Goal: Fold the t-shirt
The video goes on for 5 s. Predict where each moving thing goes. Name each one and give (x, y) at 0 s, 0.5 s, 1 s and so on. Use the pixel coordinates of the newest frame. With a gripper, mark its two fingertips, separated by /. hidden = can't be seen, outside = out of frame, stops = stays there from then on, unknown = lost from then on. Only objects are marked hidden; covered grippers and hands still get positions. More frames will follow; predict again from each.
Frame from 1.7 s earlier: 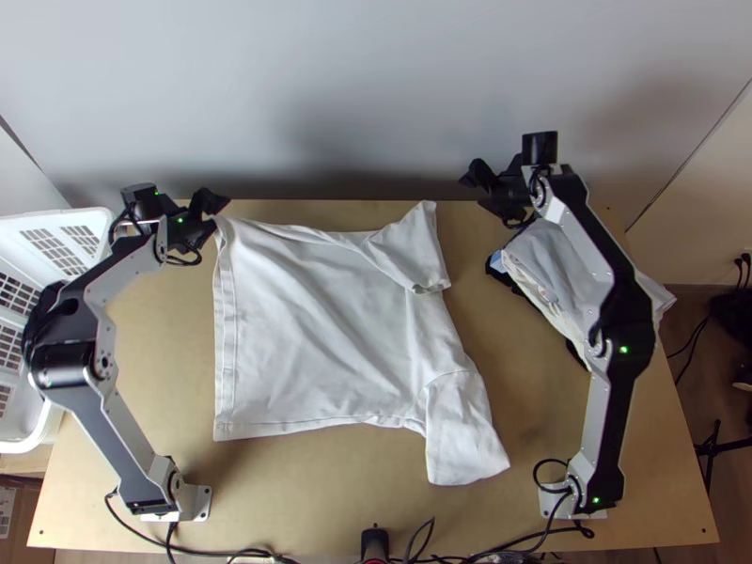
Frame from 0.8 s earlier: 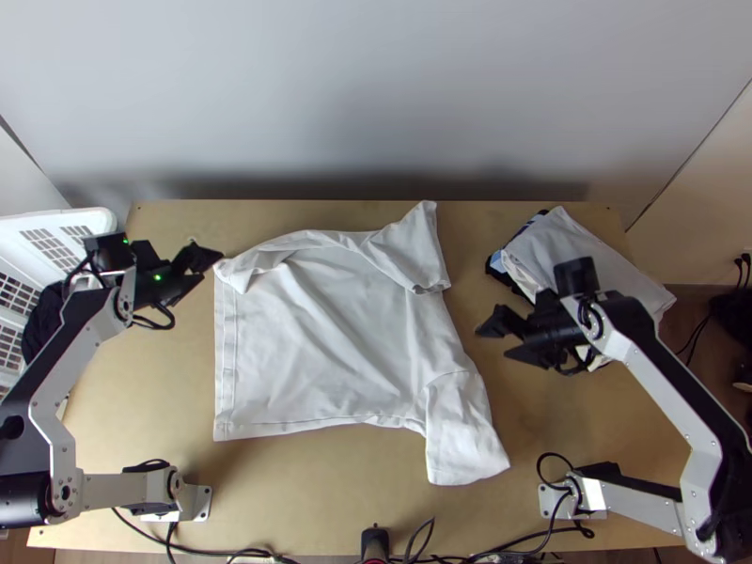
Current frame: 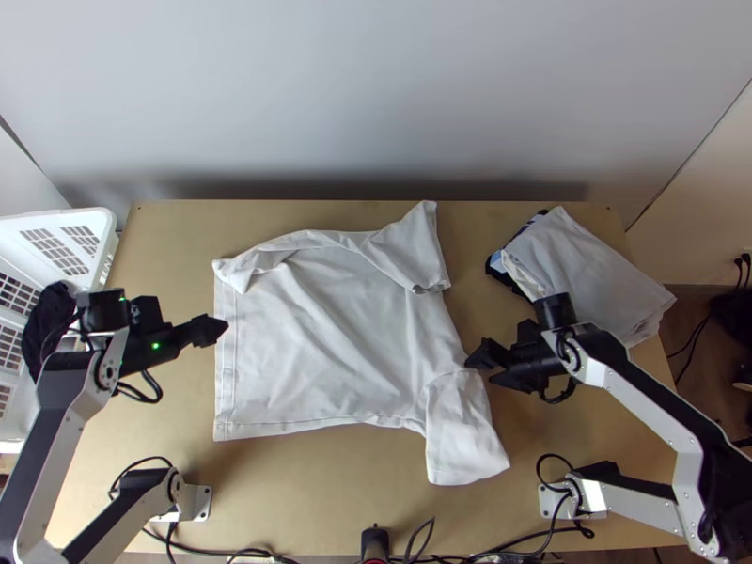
white t-shirt: (350, 341) (350, 341) (350, 341) (350, 341) (351, 340) (352, 324) (362, 271) (409, 324) (384, 394) (356, 450) (343, 484)
robot's left gripper: (199, 337)/(231, 327) (189, 356)/(221, 348) (189, 382)/(214, 368) (202, 425)/(228, 406) (211, 429)/(239, 414) (226, 380)/(226, 380) (163, 217)/(163, 217) (54, 170)/(54, 170) outside outside outside
robot's right gripper: (460, 365)/(486, 380) (454, 374)/(462, 378) (461, 379)/(462, 379) (468, 375)/(469, 375) (470, 375)/(470, 375) (475, 350)/(476, 350) (523, 231)/(524, 231) (696, 250)/(695, 249) outside outside outside

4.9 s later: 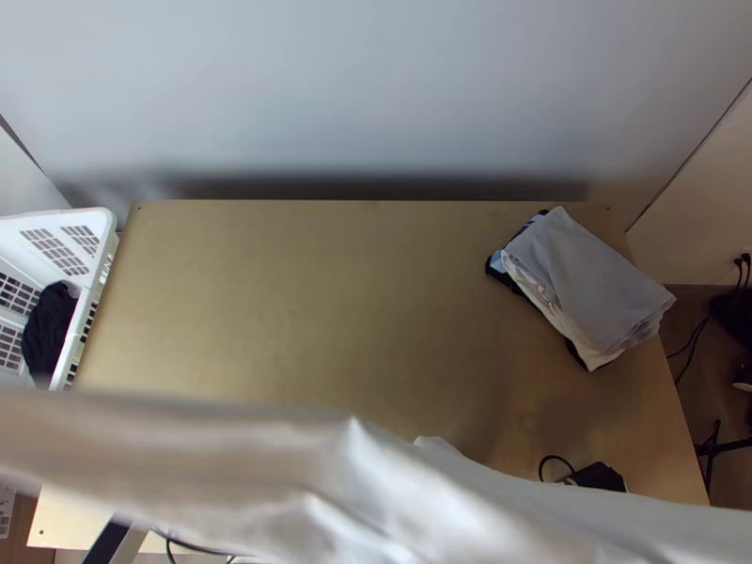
white t-shirt: (341, 493) (352, 446) (361, 410) (365, 392) (365, 371) (360, 343) (358, 335) stops
robot's left gripper: outside (127, 263)/(127, 263) (217, 256)/(217, 256) (245, 277)/(245, 277) (249, 246)/(249, 246) (236, 218)/(236, 218) (232, 234)/(232, 234) (241, 222)/(251, 212) (239, 227)/(261, 205) (232, 234)/(255, 214) (239, 242)/(261, 229)
robot's right gripper: outside (599, 376)/(597, 376) (459, 277)/(458, 277) (456, 233)/(457, 233) (453, 223)/(453, 224) (460, 205)/(460, 205) (456, 201)/(469, 209) (445, 201)/(475, 217) (450, 203)/(479, 220) (444, 202)/(466, 216) (437, 217)/(443, 223)

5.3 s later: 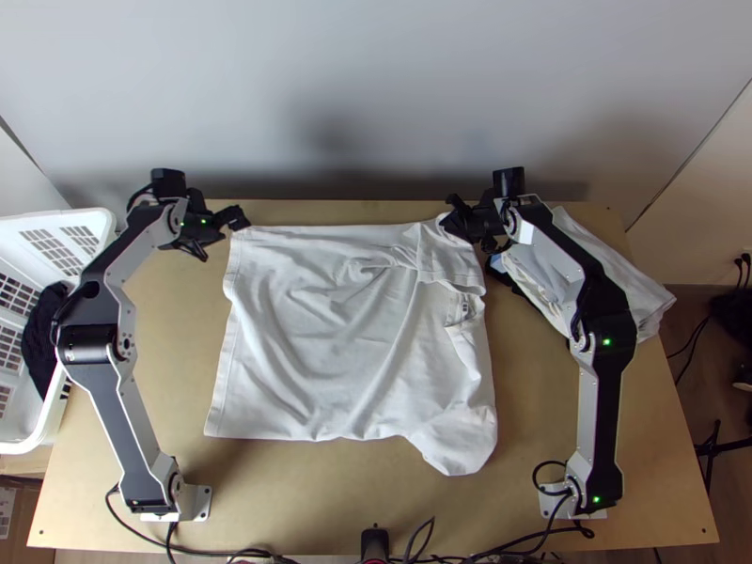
white t-shirt: (358, 336) (358, 336) (358, 336) (358, 336) (358, 336) (358, 336) (358, 333) (359, 336) (360, 348) stops
robot's left gripper: (228, 237)/(254, 225) (224, 237)/(252, 227) (224, 235)/(252, 225) (224, 232)/(252, 222) (221, 234)/(248, 223) (229, 238)/(255, 227) (243, 218)/(243, 218) (245, 228)/(245, 228) (248, 263)/(248, 263) (233, 265)/(233, 265) (231, 270)/(231, 270)
robot's right gripper: (436, 221)/(441, 227) (438, 225)/(444, 231) (437, 209)/(462, 219) (431, 220)/(447, 220) (439, 223)/(443, 223) (444, 224)/(444, 224) (448, 221)/(449, 221) (469, 227)/(469, 227) (482, 254)/(482, 254) (481, 263)/(482, 263) (478, 289)/(478, 289)

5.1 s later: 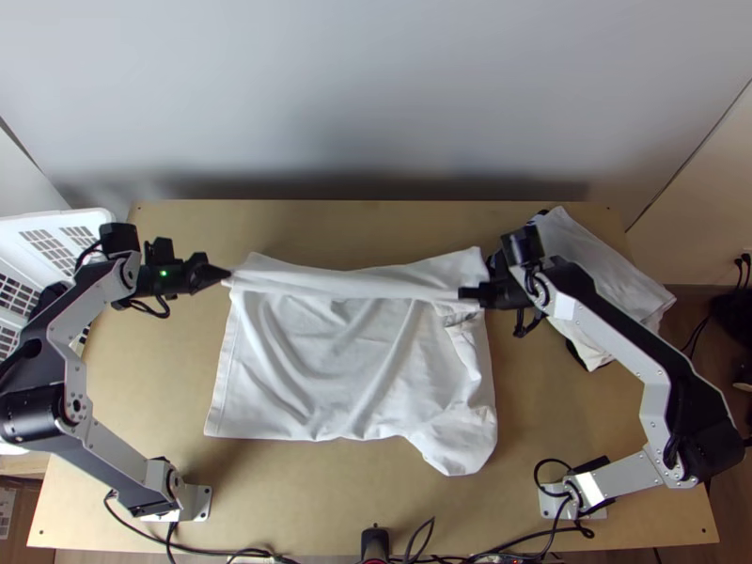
white t-shirt: (360, 352) (360, 357) (360, 358) (360, 358) (360, 358) (359, 358) (357, 356) (349, 350) (348, 336) stops
robot's left gripper: (232, 276)/(232, 276) (231, 308)/(231, 308) (223, 317)/(242, 306) (205, 333)/(227, 328) (205, 368)/(230, 370) (205, 370)/(230, 373) (203, 373)/(228, 375) (205, 376)/(230, 378) (207, 377)/(232, 379) (205, 376)/(230, 378) (202, 372)/(228, 373)
robot's right gripper: (477, 298)/(477, 298) (478, 329)/(478, 329) (460, 343)/(493, 343) (474, 378)/(515, 378) (465, 422)/(506, 422) (457, 438)/(494, 436) (467, 410)/(469, 410) (452, 341)/(452, 341) (451, 303)/(468, 310) (430, 383)/(457, 382) (412, 397)/(429, 392)

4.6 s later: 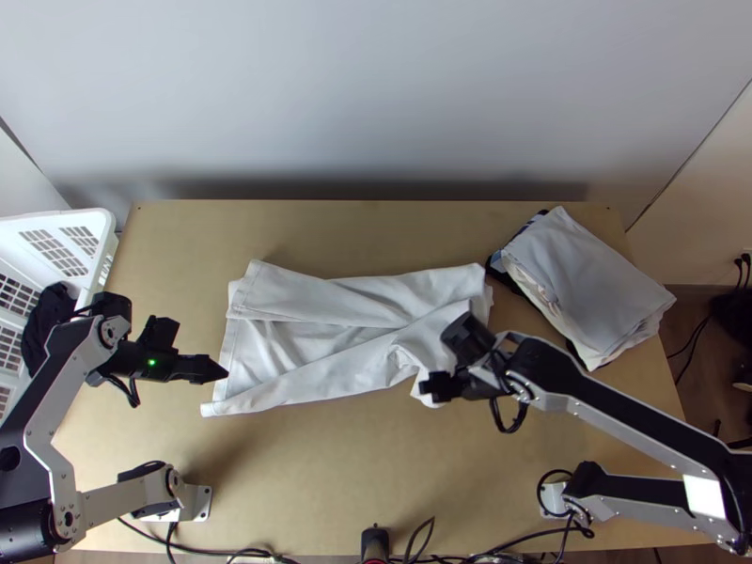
white t-shirt: (348, 336) (349, 338) (350, 341) (358, 359) (363, 370) stops
robot's left gripper: (205, 375)/(230, 377) (201, 372)/(227, 373) (201, 372)/(226, 373) (203, 369)/(228, 371) (195, 370)/(220, 372) (189, 416)/(217, 416) (198, 425)/(226, 427) (208, 415)/(235, 417) (226, 402)/(226, 402) (222, 388)/(222, 388) (219, 375)/(219, 375)
robot's right gripper: (428, 394)/(454, 390) (416, 391)/(422, 390) (422, 412)/(422, 412) (423, 485)/(438, 477) (431, 441)/(464, 446) (448, 446)/(481, 451) (448, 462)/(480, 463) (432, 473)/(462, 469) (438, 467)/(440, 466) (448, 469)/(448, 469) (460, 460)/(460, 460)

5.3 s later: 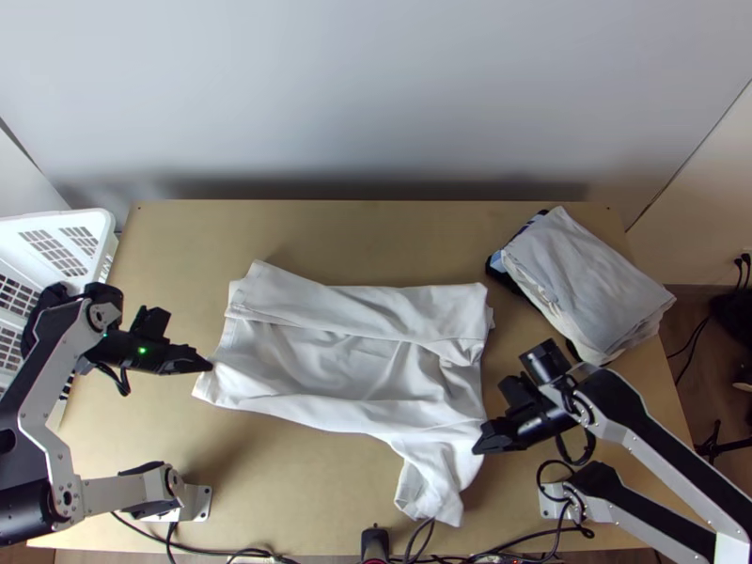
white t-shirt: (364, 368) (368, 354) (367, 342) (362, 332) (358, 325) (356, 321) stops
robot's left gripper: (213, 370)/(213, 370) (219, 335)/(219, 335) (230, 308)/(230, 308) (230, 299)/(230, 299) (230, 301)/(230, 301) (222, 295)/(222, 295) (221, 297)/(221, 297) (210, 301)/(231, 287) (192, 307)/(220, 291) (195, 328)/(224, 313) (207, 321)/(221, 314)
robot's right gripper: (471, 454)/(471, 454) (470, 421)/(470, 421) (468, 378)/(469, 378) (465, 341)/(465, 341) (444, 303)/(444, 303) (452, 292)/(452, 292) (455, 294)/(455, 294) (458, 298)/(458, 298) (455, 306)/(455, 306) (451, 309)/(451, 309) (451, 314)/(451, 314)

